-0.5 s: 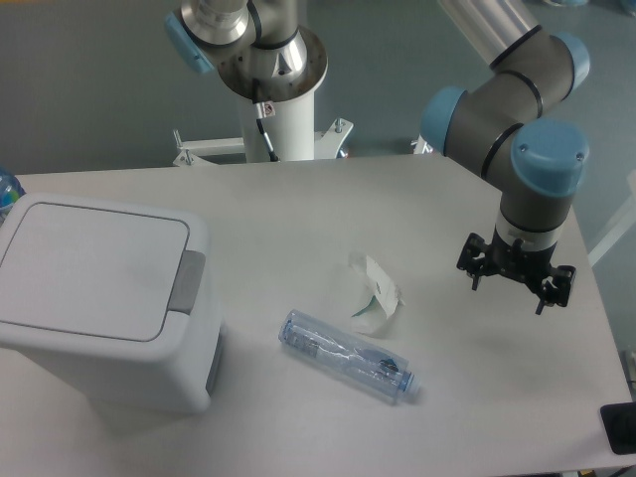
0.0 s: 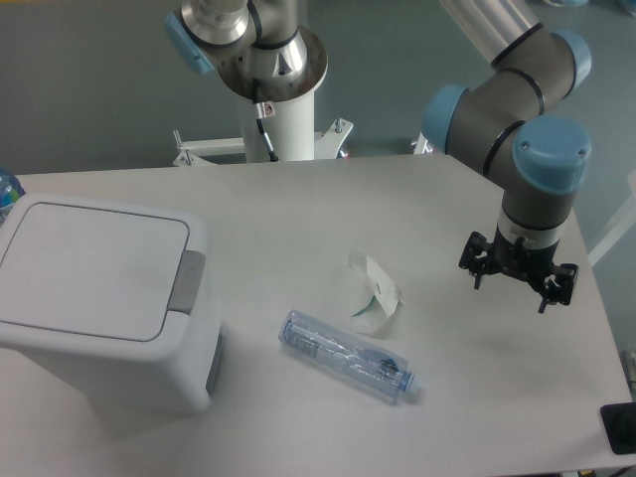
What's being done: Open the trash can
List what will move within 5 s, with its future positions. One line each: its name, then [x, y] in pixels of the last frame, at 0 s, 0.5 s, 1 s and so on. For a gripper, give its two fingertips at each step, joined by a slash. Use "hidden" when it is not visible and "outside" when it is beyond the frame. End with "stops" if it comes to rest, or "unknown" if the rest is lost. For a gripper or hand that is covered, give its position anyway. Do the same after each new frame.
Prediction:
gripper: [547, 300]/[487, 280] [547, 299]/[487, 279] [529, 312]/[470, 291] [528, 325]/[464, 320] [476, 320]/[409, 315] [353, 308]/[275, 294] [319, 310]/[243, 296] [289, 313]/[215, 297] [294, 303]/[222, 290] [291, 304]/[219, 292] [286, 303]/[214, 292]

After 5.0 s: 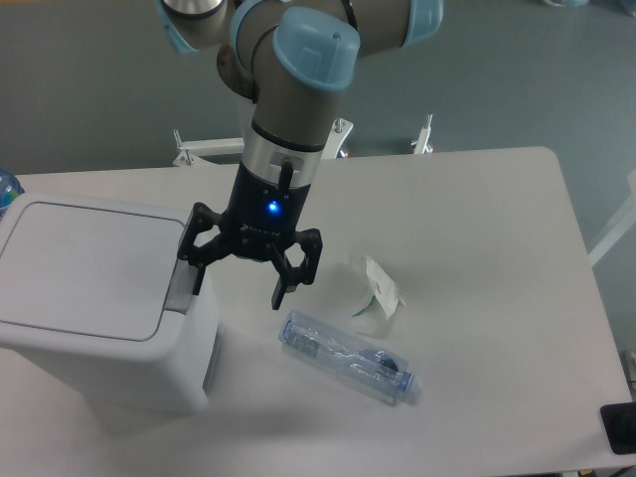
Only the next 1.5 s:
gripper: [286, 303]/[214, 292] [279, 302]/[207, 290] [279, 298]/[205, 285] [422, 314]/[349, 306]

